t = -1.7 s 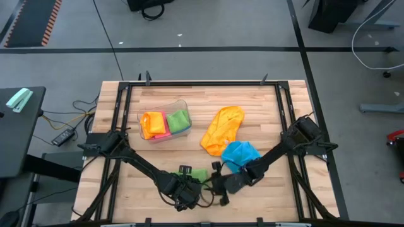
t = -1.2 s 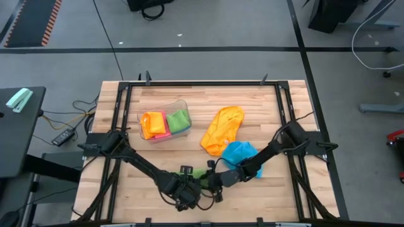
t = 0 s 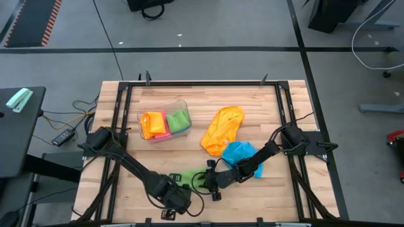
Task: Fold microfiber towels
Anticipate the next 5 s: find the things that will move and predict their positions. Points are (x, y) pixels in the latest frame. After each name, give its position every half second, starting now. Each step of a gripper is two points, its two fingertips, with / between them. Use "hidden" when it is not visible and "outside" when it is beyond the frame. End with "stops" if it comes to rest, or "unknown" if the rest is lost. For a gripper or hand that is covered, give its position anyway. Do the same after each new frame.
robot's left gripper: (178, 197)/(177, 203) (179, 182)/(178, 186) (168, 193)/(167, 198) (178, 197)/(177, 200) (174, 194)/(174, 196) (178, 197)/(178, 199) (176, 181)/(176, 182) (175, 199)/(175, 200) (182, 191)/(182, 192) (186, 183)/(185, 184) (171, 189)/(171, 190)

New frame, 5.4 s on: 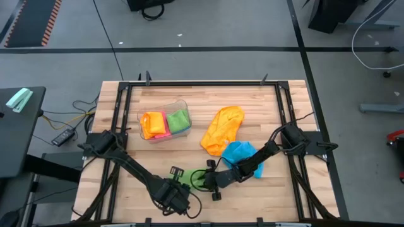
green microfiber towel: (191, 180) (192, 181) (192, 181) (193, 182) (193, 182) (193, 182) (193, 187) (192, 190) (191, 190) (192, 190) (194, 190)
robot's left gripper: (175, 188)/(175, 188) (176, 186)/(171, 193) (180, 184)/(174, 188) (182, 184)/(176, 187) (181, 181)/(175, 184) (181, 184)/(179, 185) (179, 193)/(179, 193) (182, 195)/(181, 196) (183, 194)/(182, 194) (194, 188)/(193, 188) (192, 190)/(191, 191)
robot's right gripper: (200, 187)/(199, 179) (207, 186)/(205, 179) (207, 185)/(206, 178) (207, 185)/(205, 178) (207, 185)/(205, 178) (207, 186)/(205, 179) (206, 191)/(204, 183) (196, 189)/(194, 181) (193, 194)/(191, 188) stops

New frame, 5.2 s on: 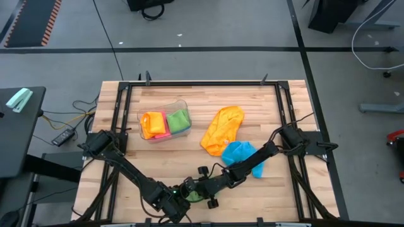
green microfiber towel: (195, 190) (197, 190) (200, 189) (201, 189) stops
robot's right gripper: (195, 195)/(194, 189) (199, 192)/(197, 186) (210, 185)/(209, 179) (221, 181)/(220, 176) (204, 180)/(204, 174) (198, 167)/(198, 161) (194, 175)/(194, 170) (199, 169)/(199, 164) (218, 181)/(217, 176) (222, 169)/(223, 163) (224, 181)/(223, 176)

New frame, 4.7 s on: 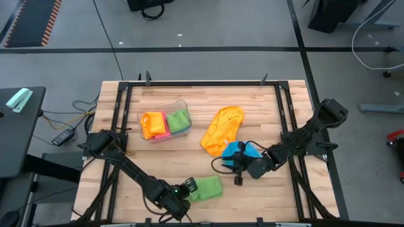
robot's right gripper: (221, 165)/(222, 160) (227, 185)/(225, 180) (234, 209)/(231, 204) (225, 187)/(224, 183) (220, 185)/(219, 182) (219, 185)/(218, 177) (218, 187)/(216, 173) (222, 192)/(217, 178) (241, 197)/(232, 183) (226, 191)/(222, 176) (221, 194)/(218, 180)

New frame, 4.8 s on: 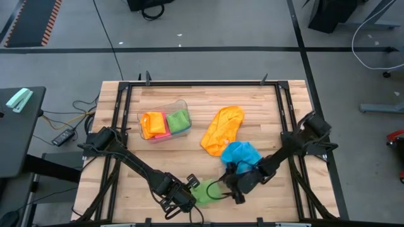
robot's left gripper: (188, 196)/(187, 196) (187, 196)/(187, 196) (188, 195)/(187, 195) (195, 190)/(193, 191) (202, 192)/(201, 193) (204, 193)/(204, 194) (207, 192)/(207, 192) (209, 188)/(209, 189) stops
robot's right gripper: (222, 194)/(219, 179) (218, 195)/(215, 180) (211, 193)/(208, 179) (208, 196)/(206, 181) stops

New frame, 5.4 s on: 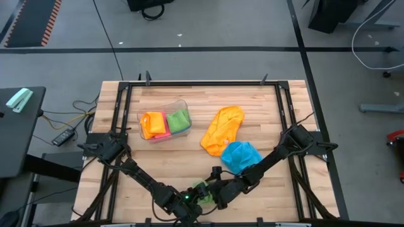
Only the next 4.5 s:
green microfiber towel: (204, 192) (204, 192) (205, 191) (209, 191) (213, 191) stops
robot's left gripper: (208, 189)/(206, 191) (208, 189)/(206, 190) (209, 189)/(206, 190) (208, 191)/(206, 193) (210, 191)/(208, 192) (213, 187)/(209, 190) (221, 185)/(212, 192) (224, 184)/(217, 191) (225, 177)/(220, 184) (225, 177)/(221, 183)
robot's right gripper: (206, 196)/(204, 182) (210, 197)/(208, 182) (223, 192)/(221, 178) (226, 190)/(224, 175) (224, 191)/(223, 176) (228, 193)/(226, 178) (228, 193)/(226, 178) (229, 196)/(227, 181) (227, 198)/(224, 182) (230, 204)/(226, 188)

